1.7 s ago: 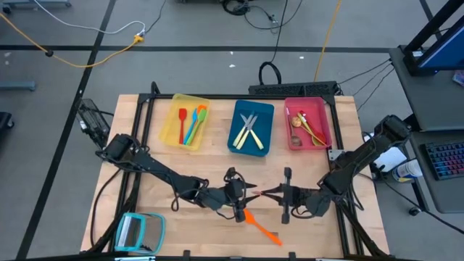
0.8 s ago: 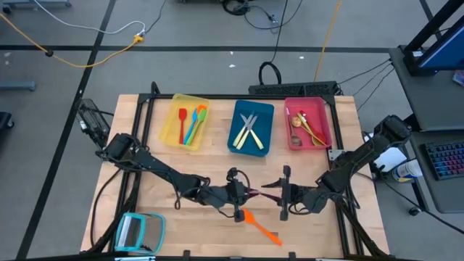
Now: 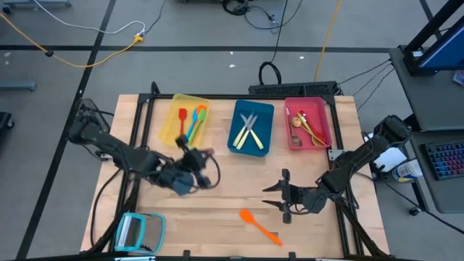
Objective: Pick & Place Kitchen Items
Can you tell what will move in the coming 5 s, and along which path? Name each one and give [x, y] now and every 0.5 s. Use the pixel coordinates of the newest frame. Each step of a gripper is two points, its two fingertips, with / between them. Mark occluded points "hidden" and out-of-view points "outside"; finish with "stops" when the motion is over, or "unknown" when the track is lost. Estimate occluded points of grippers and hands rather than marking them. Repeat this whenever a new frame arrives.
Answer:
pink spoon: [207, 154] hidden hidden hidden hidden hidden [191, 121] hidden hidden hidden [187, 133]
robot's left gripper: [216, 151]/[216, 152] [192, 126]/[193, 127] [191, 121]/[191, 122] [192, 118]/[192, 120] [192, 120]/[192, 122] [194, 130]/[194, 133] [193, 122]/[194, 125] [197, 120]/[197, 122] [190, 133]/[189, 136] [186, 138]/[185, 140] [206, 150]/[207, 153]
robot's right gripper: [263, 201]/[263, 191] [264, 199]/[264, 191] [264, 199]/[265, 190] [265, 199]/[265, 190] [265, 199]/[265, 190] [265, 199]/[265, 190] [265, 199]/[265, 190] [265, 198]/[265, 190] [265, 198]/[265, 190] [265, 200]/[265, 192] [260, 212]/[259, 203]

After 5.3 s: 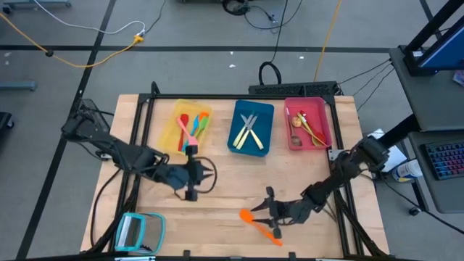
orange spatula: [260, 226] [260, 226] [258, 225] [258, 224] [260, 223] [264, 216] [266, 206] [267, 196] [268, 188] [269, 191] [265, 193]
robot's left gripper: [214, 169]/[214, 173] [213, 184]/[213, 188] [213, 185]/[213, 189] [213, 185]/[213, 189] [214, 185]/[213, 189] [215, 189]/[215, 192] [238, 201]/[237, 205] [257, 190]/[258, 194] [261, 191]/[261, 196] [265, 183]/[264, 197] [265, 188]/[264, 198]
robot's right gripper: [253, 220]/[252, 211] [245, 221]/[247, 213] [243, 221]/[244, 213] [242, 221]/[243, 215] [241, 223]/[241, 222] [245, 212]/[245, 210] [262, 194]/[262, 192] [257, 187]/[256, 186] [251, 187]/[251, 186] [252, 194]/[252, 192] [244, 201]/[244, 200]

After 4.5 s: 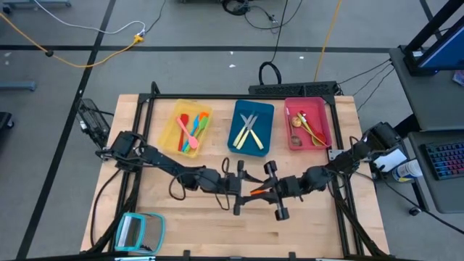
orange spatula: [269, 191] [265, 193] [261, 196] [257, 198] [235, 182] [218, 141] [201, 118] hidden [193, 129] stops
robot's left gripper: [265, 183]/[264, 197] [265, 188]/[264, 198] [264, 193]/[264, 194] [260, 197]/[260, 198] [243, 187]/[243, 188] [221, 150]/[222, 151] [201, 125]/[201, 125] [191, 131]/[192, 132] [188, 133]/[192, 136] [189, 124]/[192, 126] [180, 122]/[182, 123]
robot's right gripper: [252, 194]/[252, 192] [244, 201]/[244, 200] [243, 197]/[243, 195] [245, 208]/[242, 198] [265, 201]/[262, 189] [267, 200]/[264, 188] stops

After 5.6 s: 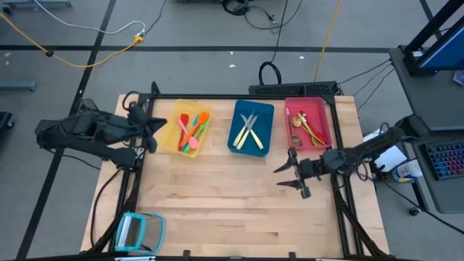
robot's left gripper: [168, 120]/[169, 121] [160, 122]/[160, 123] [165, 141]/[165, 143] [174, 158]/[174, 159] [178, 160]/[177, 161] stops
robot's right gripper: [276, 183]/[273, 173] [282, 163]/[280, 154] [286, 163]/[283, 152] [291, 165]/[287, 156] [291, 165]/[289, 156] [288, 159]/[288, 150] stops

